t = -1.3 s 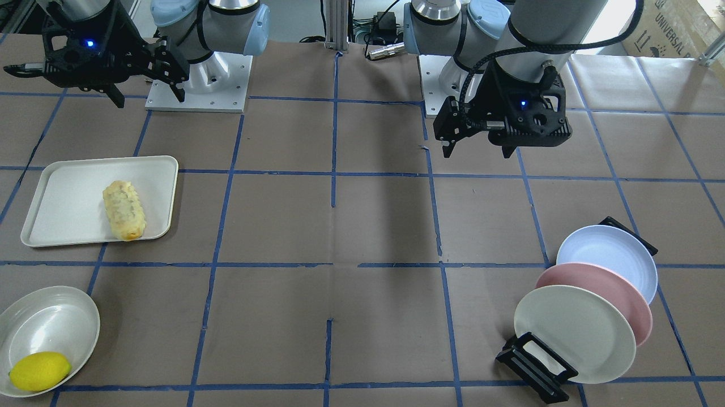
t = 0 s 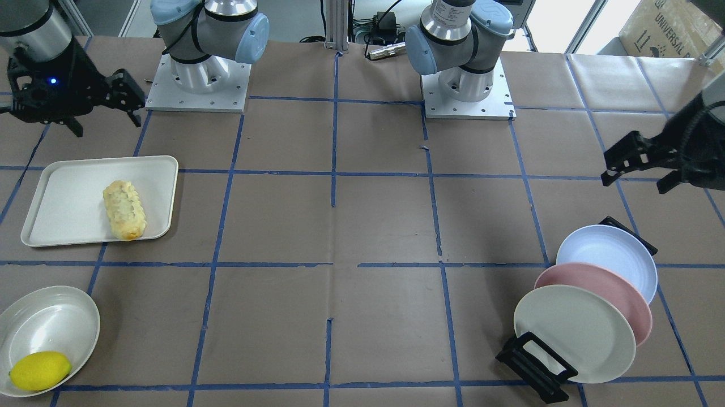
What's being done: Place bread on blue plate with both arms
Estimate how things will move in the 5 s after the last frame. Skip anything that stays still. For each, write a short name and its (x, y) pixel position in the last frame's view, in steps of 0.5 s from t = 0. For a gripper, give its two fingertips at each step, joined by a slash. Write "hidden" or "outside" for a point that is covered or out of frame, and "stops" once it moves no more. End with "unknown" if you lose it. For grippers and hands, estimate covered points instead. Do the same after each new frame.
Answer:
bread loaf: (125, 210) (125, 210) (125, 210) (125, 210) (130, 209) (124, 202) (128, 177) (140, 144) (142, 140) stops
blue plate: (607, 267) (607, 267) (607, 267) (607, 267) (607, 267) (612, 266) (618, 238) (607, 196) (493, 188) (411, 195) (373, 219)
robot's left gripper: (654, 189)/(602, 182) (698, 238)/(654, 228) (687, 283)/(649, 272) (665, 288)/(632, 277) (654, 286)/(634, 280) (649, 281)/(646, 280) (668, 261)/(665, 260) (663, 199)/(661, 198) (541, 179)/(538, 178) (439, 207)/(436, 206) (374, 248)/(371, 247)
robot's right gripper: (140, 124)/(86, 132) (116, 175)/(68, 185) (131, 211)/(89, 225) (142, 207)/(103, 222) (149, 206)/(118, 218) (134, 208)/(127, 211) (126, 181)/(120, 182) (145, 143)/(139, 144) stops

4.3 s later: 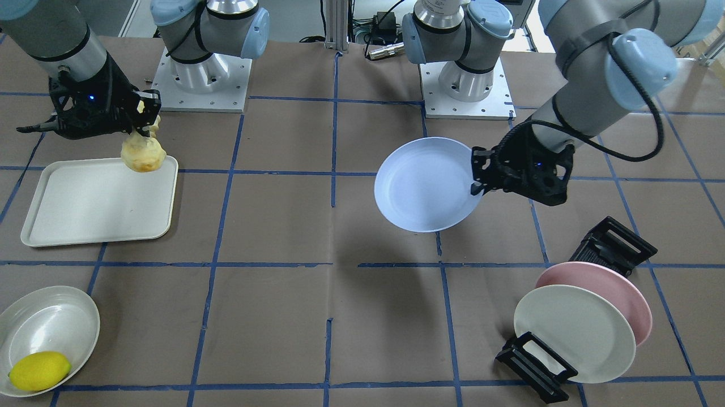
bread loaf: (144, 138) (145, 138) (146, 139) (155, 143) (213, 167) (270, 225) (285, 250) (294, 255) (304, 260) stops
blue plate: (428, 184) (389, 209) (351, 233) (318, 255) stops
robot's left gripper: (478, 192)/(475, 191) (395, 234)/(393, 233) (363, 256)/(360, 255) (365, 256)/(358, 254) (410, 255)/(375, 245) (490, 210)/(447, 207) (526, 169)/(478, 169) (525, 155)/(476, 155) (523, 145)/(474, 144) stops
robot's right gripper: (147, 138)/(141, 140) (148, 139)/(142, 140) (149, 141)/(143, 142) (155, 138)/(149, 140) (211, 163)/(206, 164) (269, 221)/(264, 222) (289, 248)/(284, 249) (301, 248)/(296, 250) (308, 251)/(295, 256) (326, 250)/(285, 265) (295, 243)/(249, 256)

